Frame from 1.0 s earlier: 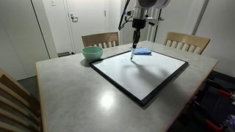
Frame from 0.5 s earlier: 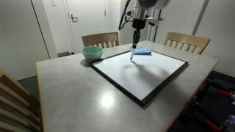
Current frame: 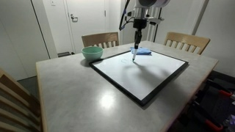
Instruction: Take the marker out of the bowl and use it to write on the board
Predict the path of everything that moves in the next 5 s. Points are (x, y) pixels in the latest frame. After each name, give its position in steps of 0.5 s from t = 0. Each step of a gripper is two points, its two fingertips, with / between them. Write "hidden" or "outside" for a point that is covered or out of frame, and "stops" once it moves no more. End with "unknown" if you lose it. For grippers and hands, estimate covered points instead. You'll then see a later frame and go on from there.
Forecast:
white marker with green cap: (135, 53) (136, 54) (137, 55) (136, 56) (136, 57) (135, 57) (133, 58) (130, 57) (127, 57) (126, 56) (125, 54)
gripper: (135, 48)/(136, 48) (137, 48)/(137, 49) (137, 49)/(137, 50) (137, 50)/(137, 50) (135, 50)/(136, 51) (134, 51)/(135, 52) (133, 51)/(133, 52) (129, 50)/(130, 51) (126, 50)/(126, 51) (124, 50)/(125, 51) (124, 47)/(125, 48)

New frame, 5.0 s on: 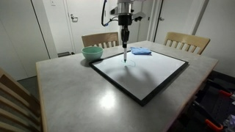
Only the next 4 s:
white marker with green cap: (125, 54) (120, 47) (112, 41) (103, 37) (100, 43) (101, 46) (99, 49) (99, 50) (98, 51)
gripper: (124, 47)/(125, 48) (120, 41)/(121, 41) (112, 35)/(112, 36) (103, 30)/(104, 32) (101, 38)/(101, 40) (102, 41)/(103, 43) (102, 44)/(102, 46) (100, 41)/(102, 46) (96, 34)/(99, 39)

